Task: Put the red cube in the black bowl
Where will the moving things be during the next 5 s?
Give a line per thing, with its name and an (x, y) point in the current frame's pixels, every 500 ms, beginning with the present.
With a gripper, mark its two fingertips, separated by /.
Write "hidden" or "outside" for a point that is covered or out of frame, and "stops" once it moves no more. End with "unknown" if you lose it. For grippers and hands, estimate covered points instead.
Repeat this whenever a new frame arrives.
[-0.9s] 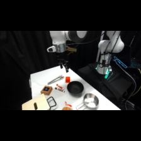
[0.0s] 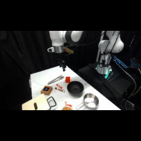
red cube: (68, 80) (68, 80) (68, 80) (68, 80) (68, 80) (68, 80) (68, 80) (68, 80) (68, 79) (69, 78) (69, 76)
black robot gripper: (64, 71)/(61, 67) (64, 71)/(62, 67) (65, 72)/(63, 68) (66, 74)/(65, 70) (68, 77)/(67, 72) (68, 79)/(68, 75) (68, 81)/(68, 77) (68, 82)/(68, 78) (69, 81)/(69, 78) (69, 80)/(69, 77) (70, 77)/(69, 74)

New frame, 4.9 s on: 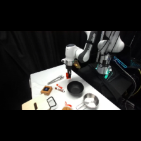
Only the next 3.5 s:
red cube: (69, 76) (71, 76) (73, 76) (75, 79) (76, 83) (77, 86) (77, 88) (76, 89)
black robot gripper: (70, 77)/(69, 74) (72, 78)/(70, 75) (75, 78)/(72, 75) (78, 81)/(75, 78) (79, 84)/(76, 81) (80, 88)/(76, 84) (80, 89)/(75, 84) (79, 89)/(74, 84)

